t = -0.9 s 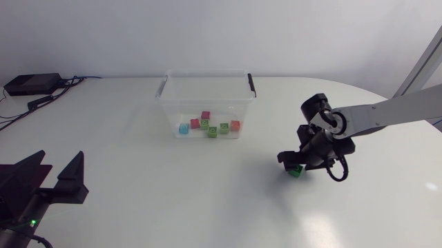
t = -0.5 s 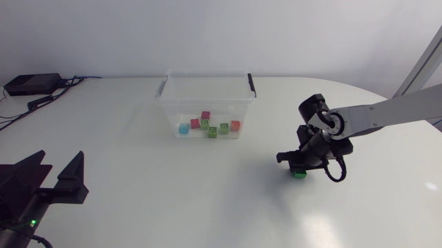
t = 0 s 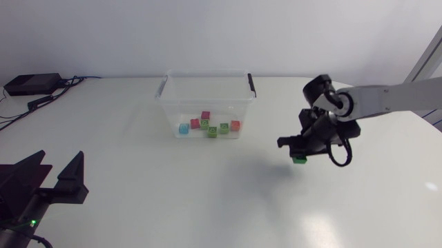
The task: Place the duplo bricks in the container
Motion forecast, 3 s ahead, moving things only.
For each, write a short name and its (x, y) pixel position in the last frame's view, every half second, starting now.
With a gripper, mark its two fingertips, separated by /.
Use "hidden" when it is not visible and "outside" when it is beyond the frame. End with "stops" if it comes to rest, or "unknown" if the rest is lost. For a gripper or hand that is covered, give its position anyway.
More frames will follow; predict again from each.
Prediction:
dark green duplo brick: (299, 158) (269, 83) (245, 112) (231, 129) stops
orange duplo brick: (235, 125) (235, 125) (230, 120) (227, 117) stops
robot's right gripper: (290, 159)/(300, 159) (259, 84)/(269, 83) (233, 90)/(256, 86) (310, 60)/(347, 60) (351, 104)/(397, 103) (348, 134)/(391, 132) (346, 151)/(385, 150)

